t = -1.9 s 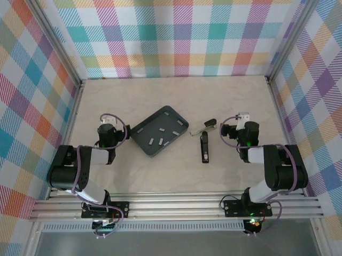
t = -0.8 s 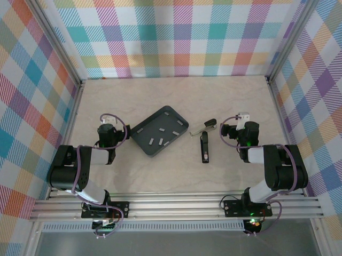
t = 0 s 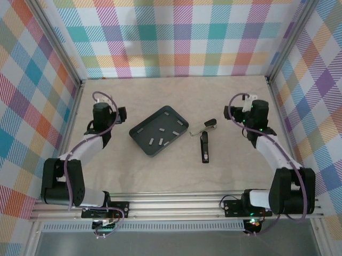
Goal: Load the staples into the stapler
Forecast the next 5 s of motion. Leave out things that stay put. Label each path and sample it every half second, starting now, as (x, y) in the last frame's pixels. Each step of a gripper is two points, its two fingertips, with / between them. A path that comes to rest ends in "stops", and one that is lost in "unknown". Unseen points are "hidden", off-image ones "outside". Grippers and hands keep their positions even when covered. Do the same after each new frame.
dark tray with staple strips: (159, 131) (159, 131) (159, 131) (159, 131) (159, 131) (160, 130) (163, 126) (170, 121) (176, 116) (179, 114) (179, 114)
robot's left gripper: (105, 111)/(121, 109) (123, 114)/(136, 112) (144, 131)/(156, 129) (134, 134)/(146, 128) (126, 149)/(137, 140) (133, 144)/(142, 136) (138, 132)/(147, 125) (148, 117)/(157, 111) (155, 111)/(164, 106) (145, 102)/(157, 98) (138, 121)/(150, 117)
robot's right gripper: (228, 107)/(247, 108) (218, 125)/(235, 130) (207, 142)/(224, 148) (189, 119)/(201, 122) (176, 111)/(187, 113) (173, 113)/(182, 115) (177, 113)/(185, 115) (188, 111)/(196, 114) (193, 109)/(203, 113) (205, 98)/(217, 101) (204, 134)/(215, 135)

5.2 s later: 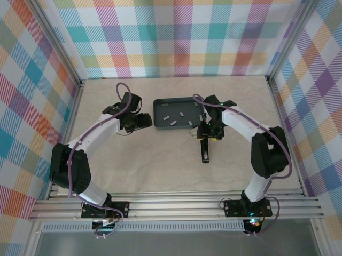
black stapler: (205, 147) (205, 147) (203, 142) (196, 137) (194, 135) (192, 135) (182, 132) (175, 128) (184, 128) (188, 126) (191, 127)
robot's left gripper: (136, 127)/(149, 123) (136, 130)/(149, 127) (147, 131)/(159, 130) (174, 135)/(184, 144) (184, 134)/(194, 145) (188, 136)/(193, 141) (179, 137)/(182, 140) (170, 127)/(172, 130) (178, 127)/(179, 130) (182, 125)/(182, 128) (183, 127)/(182, 130)
robot's right gripper: (201, 138)/(211, 139) (202, 139)/(207, 139) (203, 134)/(208, 136) (197, 128)/(201, 131) (195, 127)/(198, 131) (194, 126)/(198, 129) (195, 117)/(204, 122) (194, 123)/(204, 118) (196, 131)/(202, 122) (195, 134)/(196, 123) (197, 135)/(198, 123)

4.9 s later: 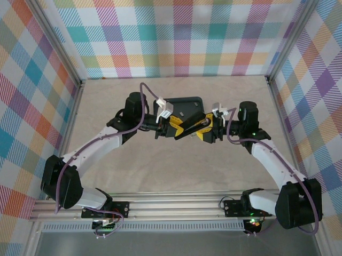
black stapler: (192, 125) (190, 132) (190, 132) (190, 132) (186, 137) (185, 138) (184, 137) (180, 134) (177, 137) (173, 142) (170, 146)
robot's left gripper: (183, 126)/(183, 129) (182, 132)/(181, 136) (182, 131)/(182, 135) (183, 126)/(181, 136) (190, 122)/(190, 135) (196, 126)/(195, 135) (194, 128)/(193, 132) (175, 120)/(175, 124) (157, 125)/(158, 128) (153, 134)/(154, 137) (148, 140)/(150, 144)
robot's right gripper: (197, 133)/(198, 122) (198, 138)/(197, 125) (198, 138)/(197, 129) (197, 137)/(197, 131) (193, 141)/(193, 135) (192, 141)/(192, 135) (192, 141)/(192, 136) (193, 141)/(194, 136) (196, 142)/(196, 137) (197, 142)/(197, 137) (189, 147)/(190, 142)

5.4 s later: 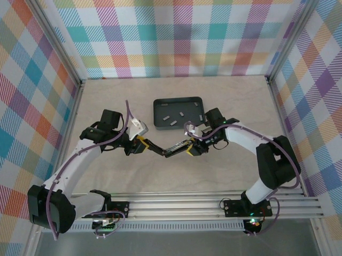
black stapler: (167, 149) (161, 150) (155, 150) (156, 152) (157, 153) (155, 153) (156, 153) (156, 154) (157, 155) (155, 157) (156, 159)
robot's left gripper: (145, 142)/(147, 146) (145, 145)/(147, 149) (146, 145)/(148, 149) stops
robot's right gripper: (187, 152)/(188, 148) (188, 155)/(189, 152) (185, 152)/(186, 142) (163, 149)/(161, 137) (156, 150)/(155, 140) (167, 144)/(167, 144) (168, 150)/(168, 140) (157, 150)/(156, 142) (157, 147)/(157, 144) (161, 147)/(160, 145) (174, 155)/(174, 153)

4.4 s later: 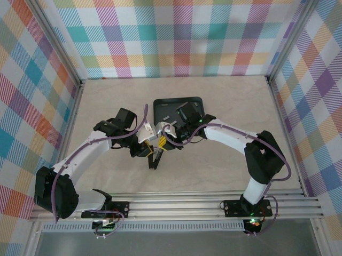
black stapler: (155, 157) (156, 158) (156, 160) (155, 161) (152, 162) (150, 161) (148, 162) (148, 162) (148, 162) (149, 162) (150, 156)
robot's left gripper: (149, 148)/(150, 151) (148, 147)/(150, 150) (149, 146)/(151, 150) (146, 147)/(148, 150) (139, 149)/(142, 151) (139, 149)/(142, 152) (133, 152)/(136, 153) (133, 154)/(136, 156) (135, 152)/(138, 154) (135, 152)/(138, 154) (141, 147)/(144, 149)
robot's right gripper: (160, 147)/(160, 145) (172, 153)/(172, 151) (175, 158)/(174, 155) (174, 160)/(174, 157) (170, 157)/(170, 154) (169, 156)/(169, 154) stops

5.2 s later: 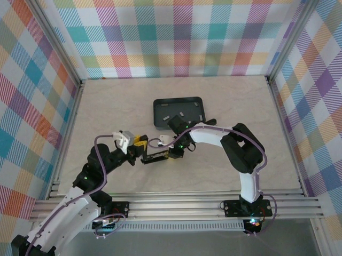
black stapler: (151, 153) (156, 143) (157, 141) (159, 136) (161, 130) (163, 126) (164, 129) (165, 132) (167, 134) (171, 135) (174, 135)
robot's left gripper: (142, 138)/(146, 141) (146, 126)/(149, 129) (148, 123)/(151, 126) (150, 115)/(153, 118) (151, 104)/(154, 107) (152, 99)/(155, 102) (158, 107)/(161, 109) (157, 114)/(160, 116) (160, 113)/(163, 116) (163, 113)/(165, 116) (154, 106)/(164, 117)
robot's right gripper: (169, 156)/(170, 154) (170, 154)/(171, 152) (173, 148)/(174, 145) (172, 147)/(173, 143) (167, 145)/(168, 142) (165, 143)/(166, 140) (164, 138)/(165, 134) (170, 137)/(172, 130) (170, 142)/(170, 131) (169, 139)/(169, 134) (170, 138)/(170, 136)

